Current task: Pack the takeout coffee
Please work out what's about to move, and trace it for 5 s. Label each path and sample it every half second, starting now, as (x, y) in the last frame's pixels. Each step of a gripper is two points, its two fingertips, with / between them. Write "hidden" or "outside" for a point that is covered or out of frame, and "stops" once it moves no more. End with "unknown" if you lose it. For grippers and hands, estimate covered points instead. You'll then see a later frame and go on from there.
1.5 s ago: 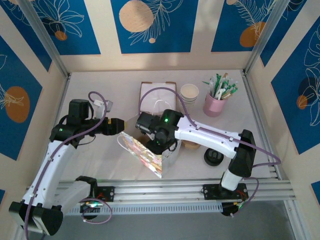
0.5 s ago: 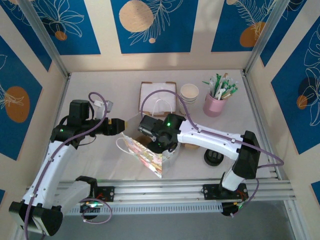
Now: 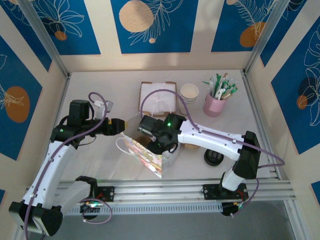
robot's right gripper: (155, 153)/(165, 144) (155, 154)/(164, 145) (153, 156)/(163, 148) (153, 156)/(163, 149) (153, 157)/(164, 150) (153, 158)/(163, 151) (152, 157)/(163, 149) (145, 149)/(162, 138) (143, 143)/(161, 132) (150, 141)/(165, 132) (153, 138)/(170, 129)

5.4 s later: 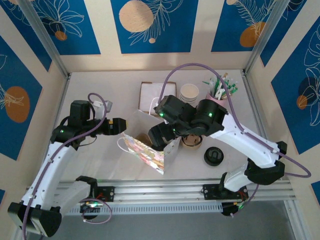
white wrapped straw: (217, 95) (217, 95) (217, 95) (217, 95) (217, 95) (217, 95) (217, 93) (219, 90) (220, 86) (203, 96) (193, 103)
robot's left gripper: (117, 124)/(128, 124) (112, 118)/(124, 119) (96, 113)/(111, 113) (97, 115)/(111, 113) (101, 120)/(115, 118) (101, 120)/(115, 118) (103, 120)/(117, 118) (103, 120)/(117, 119) (108, 119)/(120, 119) (116, 121)/(126, 122) (115, 119)/(124, 120)
robot's right gripper: (154, 136)/(172, 126) (166, 122)/(186, 113) (205, 93)/(225, 94) (221, 87)/(229, 92) (218, 90)/(224, 93) (219, 89)/(222, 90) (220, 87)/(221, 87) (226, 82)/(226, 82) (236, 84)/(236, 84) (221, 96)/(221, 96) (212, 102)/(212, 102)

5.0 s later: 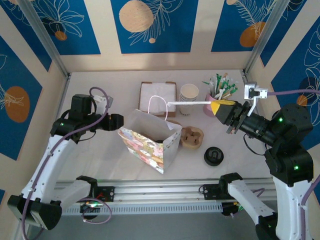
floral paper bag: (150, 140) (146, 141) (143, 142) stops
coffee cup with black lid: (158, 148) (152, 150) (147, 153) stops
brown pulp cup carrier: (151, 143) (146, 145) (142, 146) stops
white wrapped straw: (193, 103) (178, 115) (157, 127) (143, 131) (140, 133) stops
robot's left gripper: (115, 119)/(124, 120) (115, 113)/(123, 114) (115, 110)/(124, 112) (109, 108)/(120, 110) (105, 112)/(116, 113) (104, 113)/(115, 112) (104, 113)/(115, 112) (100, 113)/(112, 113) (98, 114)/(111, 112) (98, 117)/(111, 114) (99, 119)/(111, 114)
robot's right gripper: (212, 102)/(212, 102) (201, 111)/(201, 111) (166, 127)/(166, 127) (143, 124)/(143, 124) (137, 116)/(137, 116) (133, 122)/(133, 122) (128, 122)/(134, 118) (133, 105)/(140, 100) (158, 68)/(165, 68) (145, 81)/(152, 81) (149, 90)/(157, 90)

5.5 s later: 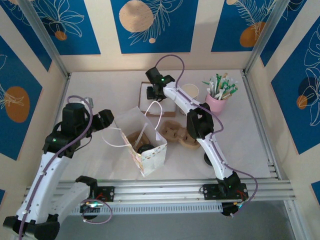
white paper napkin: (158, 97) (158, 97) (157, 83) (138, 66) (126, 92) (128, 105) (133, 113) (138, 115) (141, 116) (139, 121) (134, 128)
robot's left gripper: (99, 119)/(111, 114) (99, 119)/(111, 114) (99, 118)/(111, 114) (92, 109)/(106, 106) (90, 111)/(105, 109) (90, 114)/(104, 112) (90, 115)/(105, 112) (91, 115)/(105, 112) (94, 116)/(106, 113) stops
robot's right gripper: (150, 96)/(158, 96) (155, 98)/(156, 98) (153, 81)/(154, 81) (142, 57)/(142, 57) (127, 89)/(127, 88) (125, 112)/(125, 112) (135, 114)/(136, 114) (143, 112)/(143, 112) (147, 112)/(148, 111) (146, 119)/(146, 119) (136, 129)/(136, 128)

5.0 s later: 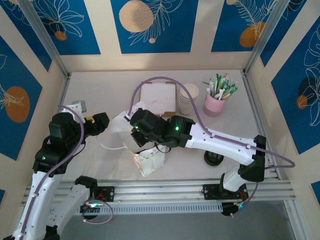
floral paper bag: (141, 143) (142, 142) (142, 142) (142, 142) (142, 142) (142, 142) (142, 142) (144, 141) (146, 140) stops
white wrapped straw: hidden hidden (137, 131) (137, 131) (137, 131) (137, 131) (137, 131) (139, 130) (141, 129) stops
white paper napkin: (134, 128) (138, 127) (134, 134) (144, 141) (144, 142) (145, 142) (145, 142) (146, 141) stops
robot's left gripper: (94, 117)/(107, 114) (94, 117)/(107, 114) (94, 117)/(107, 114) (94, 116)/(106, 113) (86, 109)/(102, 107) (75, 111)/(96, 107) (72, 122)/(92, 114) (76, 130)/(94, 123) (81, 123)/(99, 120) (89, 115)/(107, 114) (93, 112)/(111, 112)
robot's right gripper: (136, 129)/(136, 128) (141, 127)/(145, 125) (139, 124)/(147, 119) (137, 125)/(145, 120) (151, 120)/(160, 111) (195, 111)/(217, 102) (214, 119)/(233, 122) (215, 122)/(232, 127) (210, 114)/(227, 118) (207, 108)/(222, 110) (203, 110)/(218, 110)

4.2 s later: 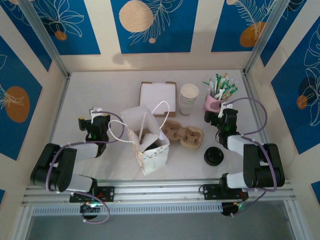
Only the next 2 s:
robot's left gripper: (84, 118)/(102, 115) (91, 114)/(109, 113) (94, 111)/(111, 112) (96, 115)/(113, 116) (95, 114)/(113, 115)
robot's right gripper: (209, 112)/(225, 114) (205, 109)/(220, 110) (202, 111)/(218, 110) stops

